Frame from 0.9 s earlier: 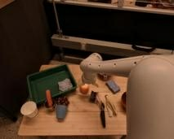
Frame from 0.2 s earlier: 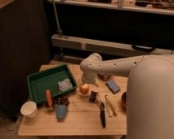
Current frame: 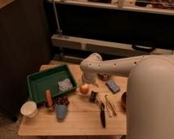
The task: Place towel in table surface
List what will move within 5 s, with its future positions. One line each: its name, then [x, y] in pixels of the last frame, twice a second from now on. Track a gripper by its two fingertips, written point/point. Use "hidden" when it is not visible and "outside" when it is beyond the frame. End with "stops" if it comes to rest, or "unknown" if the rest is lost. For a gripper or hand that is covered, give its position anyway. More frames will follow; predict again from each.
robot gripper: [79, 86]/[98, 86] [79, 86]/[98, 86] [79, 86]/[98, 86] [78, 86]/[97, 85] [73, 85]/[93, 83] [57, 83]/[77, 77] [49, 87]/[69, 78] [51, 86]/[71, 78] [53, 86]/[72, 79] [55, 88]/[73, 81] [56, 90]/[69, 84]

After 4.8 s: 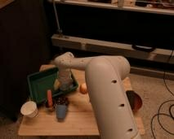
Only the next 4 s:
small gray towel: [66, 85] [59, 87] [55, 89] [63, 91] [72, 94] [78, 97] [78, 103] [80, 107] [76, 109]
robot gripper: [56, 90]/[73, 83] [55, 90]/[64, 86] [57, 91]/[58, 89] [65, 93]/[66, 91] [73, 94]/[75, 92] [79, 97]/[80, 95] [82, 103]/[82, 101] [84, 108]/[82, 105] [81, 109]/[80, 107]

